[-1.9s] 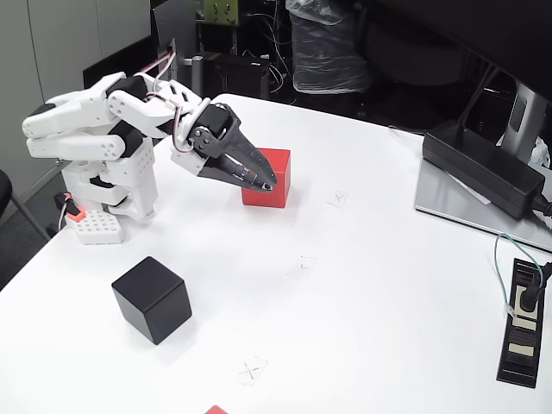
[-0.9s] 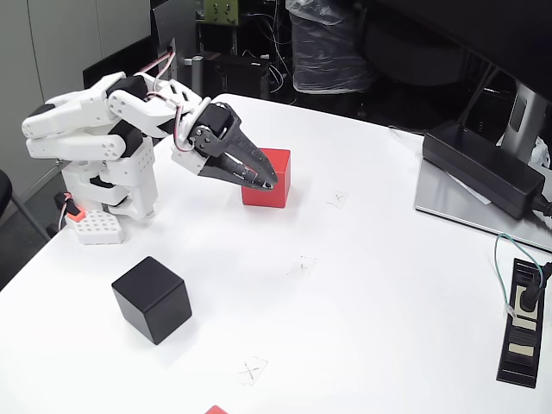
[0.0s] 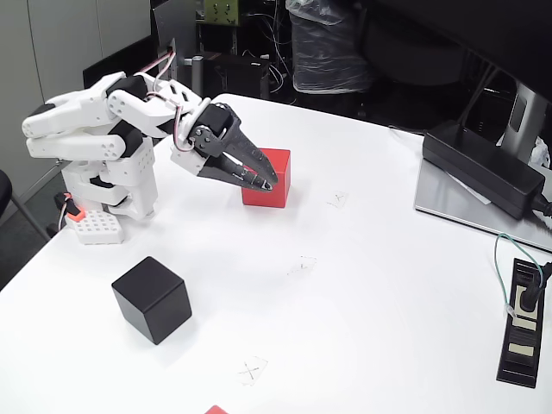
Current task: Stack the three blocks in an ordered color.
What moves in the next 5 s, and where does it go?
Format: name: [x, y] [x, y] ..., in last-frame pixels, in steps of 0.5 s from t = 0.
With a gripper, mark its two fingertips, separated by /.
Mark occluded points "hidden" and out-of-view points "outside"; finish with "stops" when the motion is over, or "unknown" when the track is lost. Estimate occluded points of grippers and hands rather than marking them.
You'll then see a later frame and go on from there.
red cube: [216, 411] [216, 411] [216, 411] [216, 411] [216, 411] [216, 411] hidden hidden hidden hidden [305, 336]
gripper: [274, 189]/[277, 185] [253, 156]/[260, 138] [219, 139]/[251, 84] [205, 253]/[258, 240] [209, 344]/[285, 380] [210, 386]/outside [171, 412]/outside outside outside outside [254, 354]/[320, 365]

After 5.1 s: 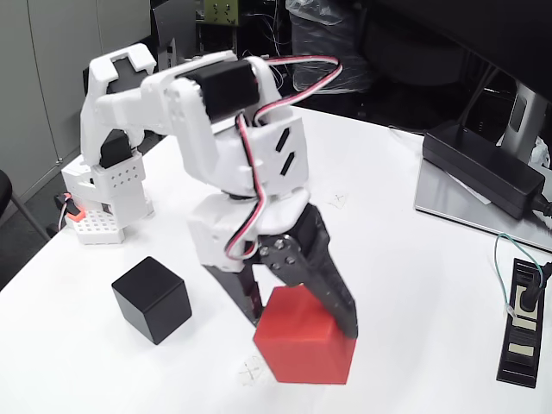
red cube: [305, 336] [304, 226] [304, 116] [286, 119] [272, 120] [259, 129] [257, 140] [259, 143] [264, 144] stops
gripper: [272, 336]/[340, 341] [291, 200]/[356, 182] [281, 130]/[326, 108] [253, 128]/[291, 113] [249, 128]/[287, 114] [241, 137]/[278, 124] [239, 148]/[278, 137] [239, 149]/[279, 137] [240, 147]/[288, 133] [259, 158]/[326, 142] [152, 240]/[216, 253]

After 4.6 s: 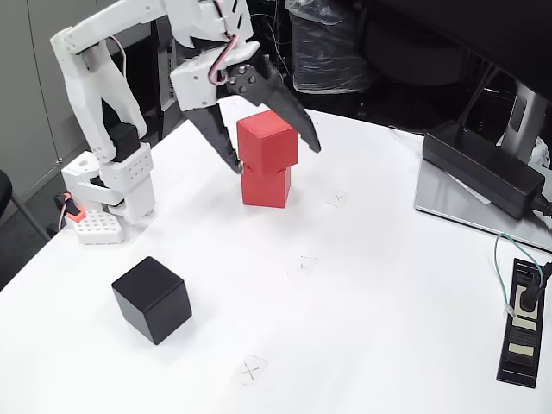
black cube: [152, 299] [152, 299] [152, 299] [148, 297] [156, 302] [163, 307] [193, 270] [268, 172] [305, 87] [295, 73] [275, 77]
gripper: [247, 172]/[316, 158] [137, 246]/[199, 261] [105, 268]/[161, 290] [115, 294]/[167, 317] [145, 284]/[202, 298] [146, 286]/[190, 297] [172, 263]/[225, 264] [240, 168]/[299, 146] [285, 100]/[330, 74] [253, 84]/[290, 59] [249, 86]/[285, 61]

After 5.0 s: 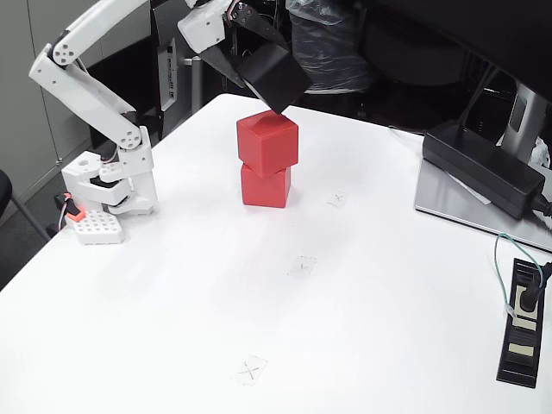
black cube: [274, 76] [269, 60] [268, 58] [264, 59] [253, 71] [247, 38] [264, 70] [268, 90] [281, 90] [285, 89] [282, 87]
gripper: [249, 86]/[285, 61] [243, 70]/[277, 40] [243, 70]/[277, 39] [239, 70]/[271, 39] [232, 94]/[258, 61] [233, 60]/[244, 26] [253, 102]/[262, 74] [258, 119]/[260, 93] [267, 123]/[267, 97] [278, 118]/[277, 92] [277, 113]/[273, 88]

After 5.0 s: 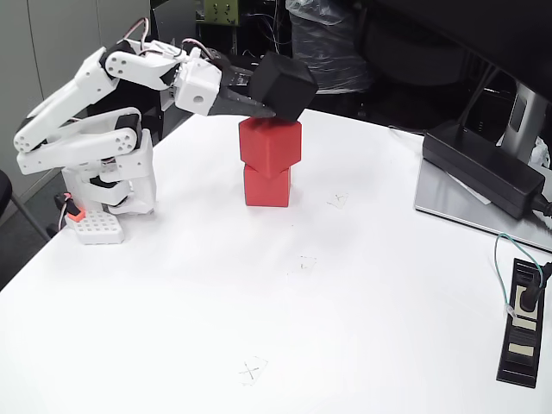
black cube: [282, 86] [278, 91] [277, 95] [276, 99] stops
gripper: [277, 113]/[273, 88] [271, 121]/[268, 96] [270, 122]/[266, 94] [270, 110]/[266, 82] [259, 45]/[255, 18] [252, 42]/outside [251, 94]/[256, 76] [247, 205]/[248, 204] [269, 200]/[269, 200] [268, 202]/[268, 202] [265, 205]/[265, 205]

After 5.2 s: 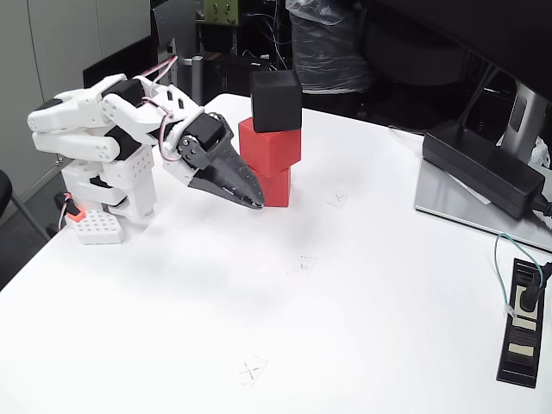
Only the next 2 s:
gripper: [264, 206]/[264, 206] [265, 204]/[265, 204] [274, 188]/[274, 188] stops

